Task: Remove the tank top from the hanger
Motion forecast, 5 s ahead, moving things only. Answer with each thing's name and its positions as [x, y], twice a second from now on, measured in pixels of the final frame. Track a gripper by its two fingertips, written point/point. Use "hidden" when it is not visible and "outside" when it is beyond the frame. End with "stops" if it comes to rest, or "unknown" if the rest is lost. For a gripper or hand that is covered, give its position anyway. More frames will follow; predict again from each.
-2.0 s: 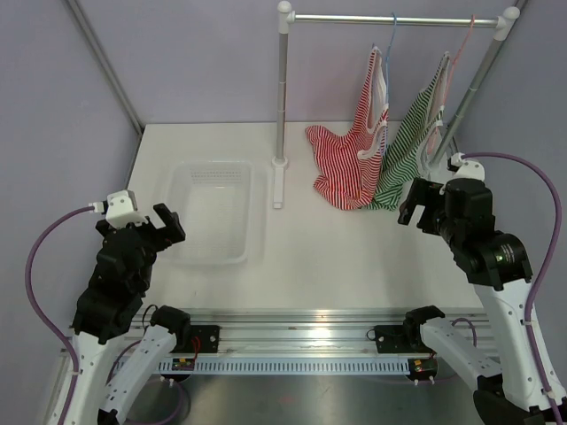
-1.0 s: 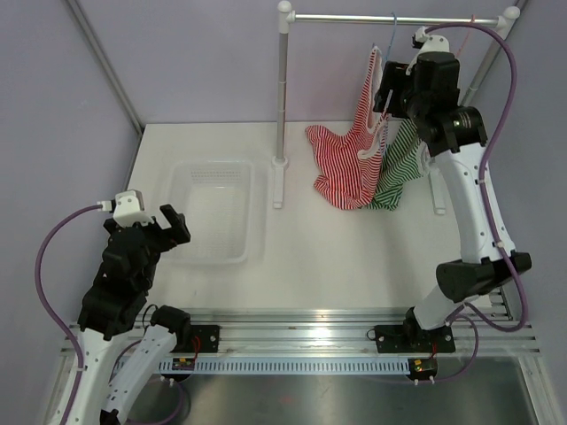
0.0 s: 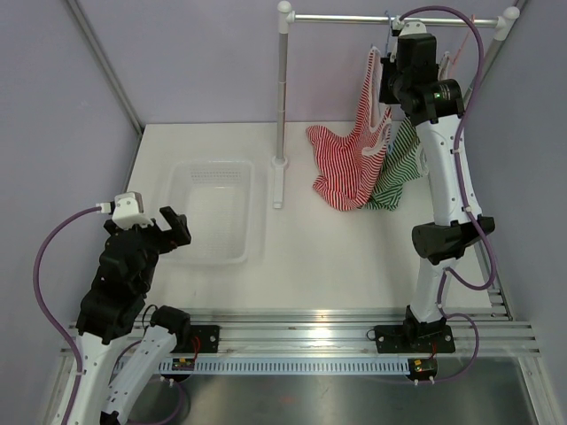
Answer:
red and white striped tank top: [353, 148] [353, 137] [351, 173] [352, 215] [344, 226] [331, 222] [328, 232] [316, 244] [312, 249] stops
blue wire hanger: [384, 83] [386, 71] [379, 130] [382, 182] [375, 202] [357, 191] [352, 155] [380, 97] [387, 110] [377, 71] [366, 80]
robot's left gripper: [149, 223]/[184, 215] [159, 219]/[194, 214] [203, 161]/[237, 162] [298, 146]/[331, 163] [312, 150]/[312, 150] [261, 142]/[261, 142] [281, 177]/[281, 177] [295, 202]/[295, 202] [270, 208]/[299, 219] [251, 211]/[282, 223] [256, 218]/[287, 232]
robot's right gripper: [387, 90]/[387, 90] [389, 79]/[389, 79] [385, 135]/[385, 135] [385, 200]/[385, 200] [387, 210]/[387, 210] [369, 216]/[369, 216] [357, 182]/[357, 182] [389, 122]/[389, 122] [391, 123]/[391, 123] [381, 77]/[381, 77] [362, 85]/[384, 87]

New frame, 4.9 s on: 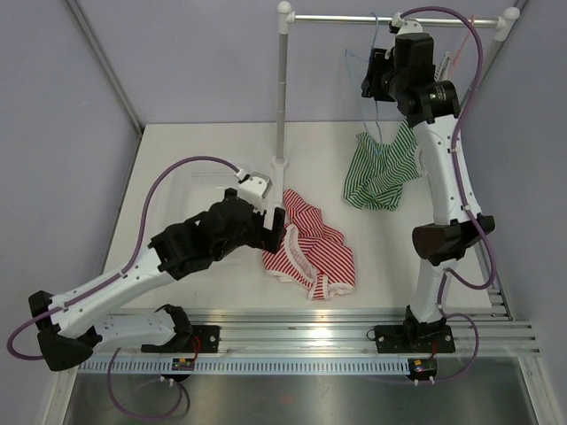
red and white striped tank top: [310, 249] [311, 249] [313, 251] [315, 251] [277, 197] [208, 192] [204, 206] [207, 217] [210, 224] stops
robot's left gripper: [254, 217]/[285, 231] [287, 229]/[314, 245] [302, 254]/[321, 267] [313, 258]/[313, 258] [264, 192]/[265, 192] [188, 189]/[189, 189] [180, 197]/[211, 190] [196, 201]/[230, 202] [205, 216]/[237, 221] stops
robot's right gripper: [364, 85]/[380, 87] [381, 103]/[420, 103] [370, 191]/[398, 176] [371, 202]/[398, 186] [372, 200]/[399, 186] [368, 195]/[395, 183] [360, 176]/[388, 170] [408, 108]/[448, 116] [433, 88]/[455, 94] [447, 94]/[447, 94] [447, 78]/[447, 78]

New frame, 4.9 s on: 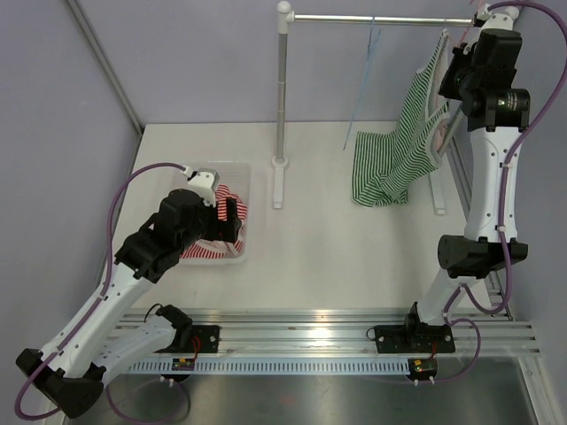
green and white striped tank top: [405, 137] [392, 171] [378, 205] [363, 231] [352, 224] [343, 230] [338, 242] [331, 248] [327, 248] stops
pink wire hanger: [452, 71] [426, 126] [404, 176] [394, 202] [384, 205] [373, 183] [394, 128] [447, 95] [457, 113] [428, 115] [430, 82]
robot's left gripper: [209, 216]/[241, 222] [216, 196]/[249, 201] [299, 154]/[330, 174] [326, 153]/[341, 163] [305, 143]/[305, 143] [279, 155]/[279, 155] [310, 208]/[310, 208] [298, 219]/[298, 219] [282, 219]/[292, 222] [260, 213]/[291, 226] [248, 216]/[279, 229]
robot's right gripper: [448, 80]/[448, 80] [424, 125]/[424, 125] [400, 190]/[400, 190] [391, 209]/[391, 209] [382, 217]/[382, 217] [381, 213]/[381, 213] [386, 155]/[386, 155] [434, 135]/[434, 135] [454, 146]/[454, 146] [414, 126]/[414, 126] [424, 87]/[424, 87]

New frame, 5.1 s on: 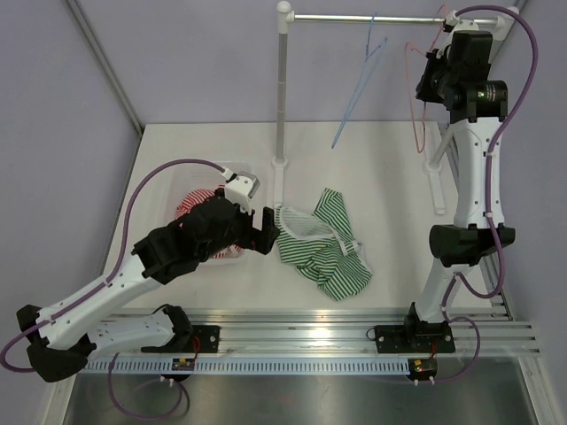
green and white striped tank top: [325, 246] [325, 246] [325, 246] [331, 248] [326, 244] [278, 200] [220, 180] [206, 197] stops
robot's left gripper: [248, 217]/[279, 231] [255, 220]/[286, 234] [297, 236]/[324, 252] [313, 252]/[337, 268] [324, 252]/[324, 252] [272, 192]/[272, 192] [201, 168]/[202, 168] [202, 206]/[202, 206] [183, 194]/[211, 186] [136, 193]/[175, 188] [134, 228]/[173, 224]
robot's right gripper: [421, 88]/[421, 88] [406, 87]/[428, 90] [414, 127]/[453, 131] [386, 182]/[412, 177] [388, 188]/[414, 179] [392, 189]/[419, 179] [391, 189]/[417, 177] [380, 186]/[403, 177] [378, 191]/[402, 185] [397, 191]/[432, 193] [404, 207]/[441, 207]

